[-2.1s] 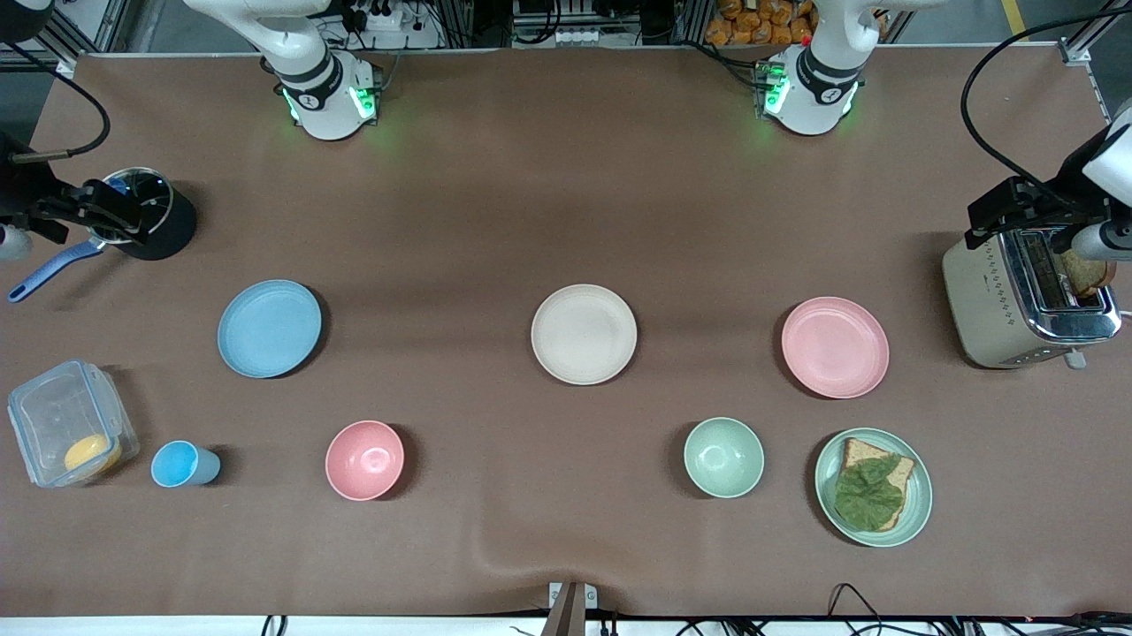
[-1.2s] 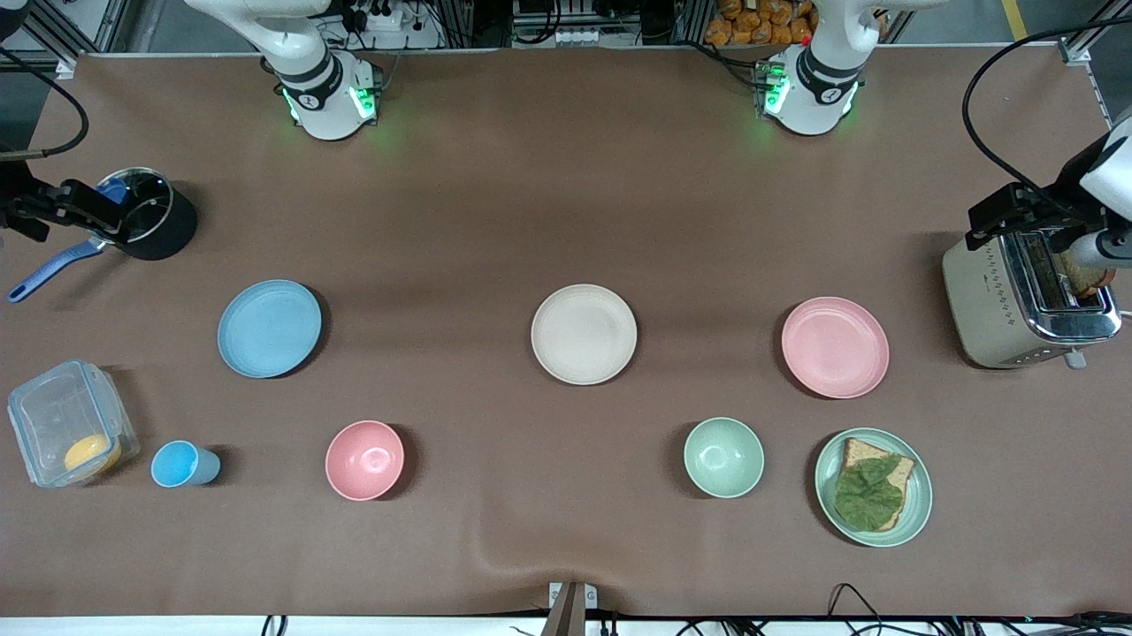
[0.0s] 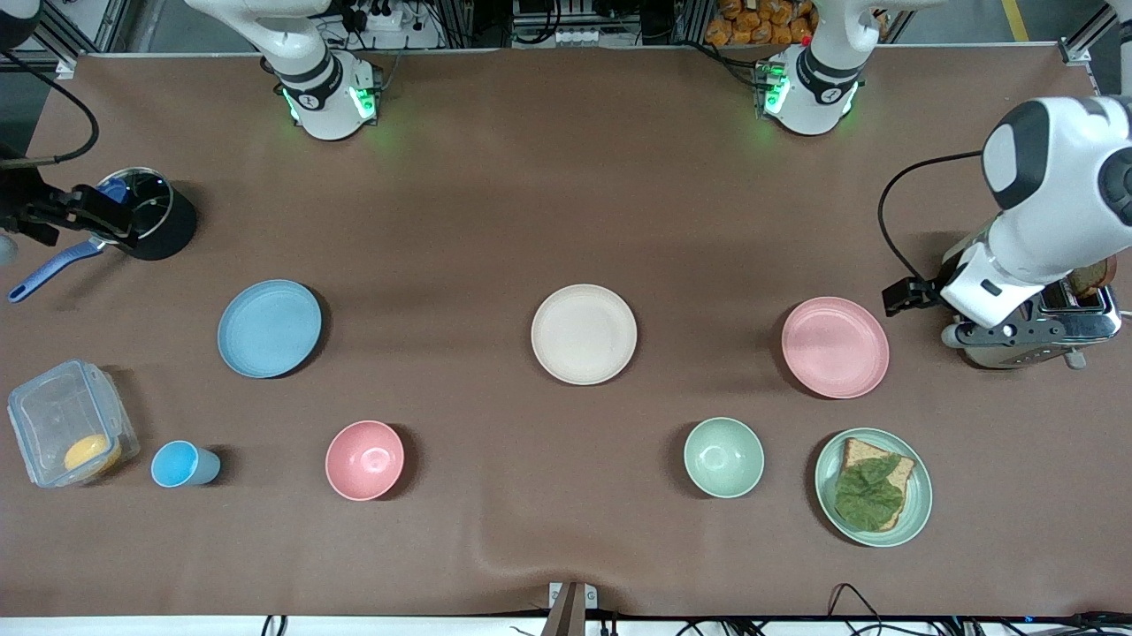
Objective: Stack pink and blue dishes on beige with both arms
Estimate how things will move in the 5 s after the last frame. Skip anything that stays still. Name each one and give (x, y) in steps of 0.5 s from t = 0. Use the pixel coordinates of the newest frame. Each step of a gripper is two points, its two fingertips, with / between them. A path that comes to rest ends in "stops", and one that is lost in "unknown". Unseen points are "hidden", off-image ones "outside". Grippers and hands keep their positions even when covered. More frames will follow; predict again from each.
pink plate: (835, 346) (835, 346) (835, 346) (835, 346) (835, 346) (829, 349) (806, 357) (726, 359) (609, 333) (585, 335) (581, 333)
robot's left gripper: (890, 312)/(948, 310) (871, 330)/(924, 327) (861, 341)/(911, 338) (860, 346)/(906, 343) (859, 347)/(900, 344) (869, 347)/(885, 346) (855, 351)/(858, 350) (778, 350)/(780, 350) (657, 327)/(660, 327) (632, 330)/(634, 330) (628, 329)/(631, 329)
robot's right gripper: (59, 239)/(133, 241) (68, 252)/(136, 255) (88, 293)/(147, 297) (138, 323)/(186, 329) (183, 335)/(223, 342) (216, 329)/(239, 332) (227, 325)/(228, 325) (217, 315)/(217, 315) stops

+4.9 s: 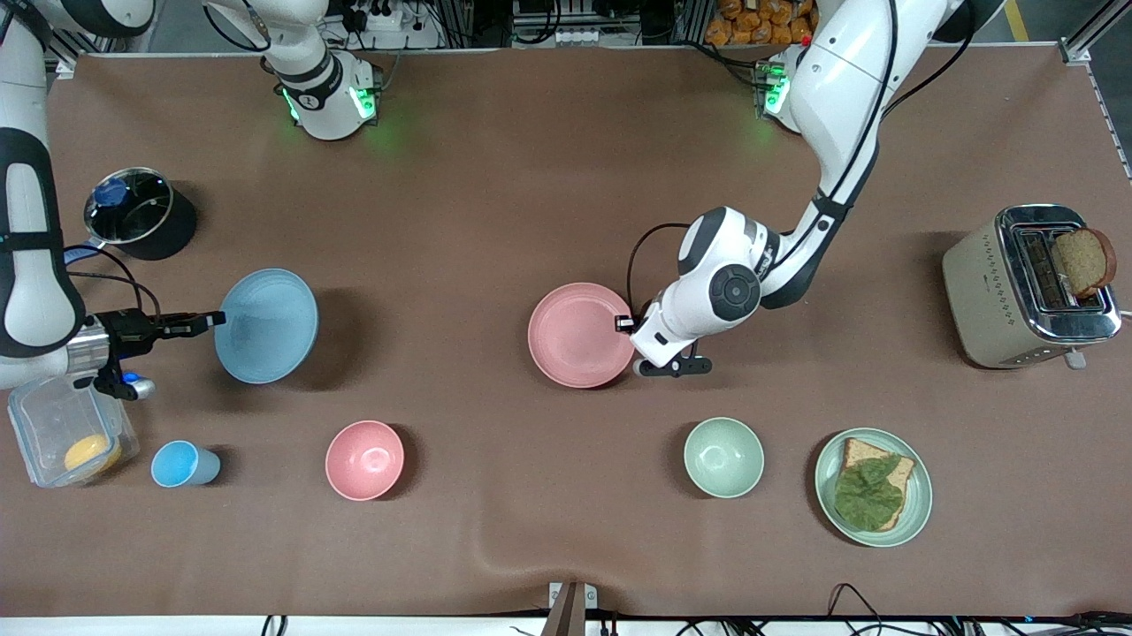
blue plate: (265, 325) (267, 323) (273, 322) (279, 321) (304, 318) (398, 332) (513, 337) (576, 319) (584, 326) stops
robot's left gripper: (629, 330)/(632, 330) (627, 327)/(630, 327) (629, 327)/(631, 327) (623, 328)/(637, 327) (630, 346)/(674, 343) (707, 355)/(760, 352) (782, 346)/(841, 341) (830, 315)/(896, 310) (849, 288)/(917, 282) (881, 271)/(951, 264) (906, 253)/(980, 251)
robot's right gripper: (222, 316)/(223, 316) (226, 315)/(226, 315) (228, 315)/(228, 315) (234, 314)/(235, 314) (260, 313)/(261, 313) (346, 334)/(347, 333) (457, 333)/(458, 333) (526, 306)/(527, 306) (533, 314)/(534, 314) (511, 332)/(528, 333) (473, 337)/(522, 342)

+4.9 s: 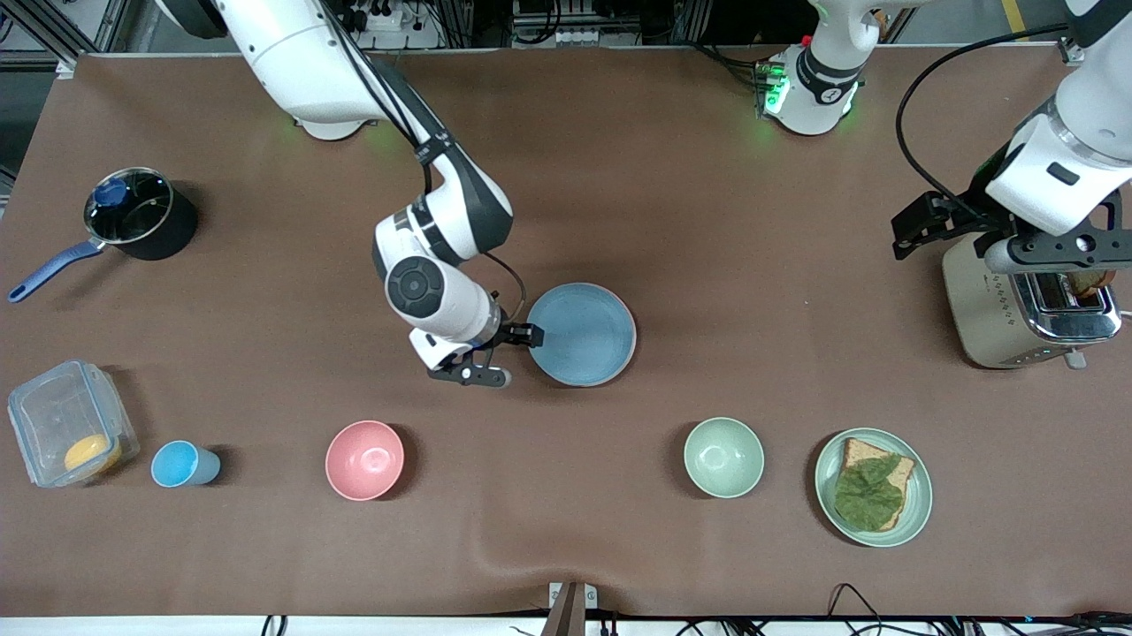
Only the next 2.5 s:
robot's right gripper: (489, 337)/(532, 342) (395, 349)/(448, 350) (223, 340)/(284, 328) (88, 257)/(165, 251) (54, 240)/(132, 237) (60, 238)/(137, 235)

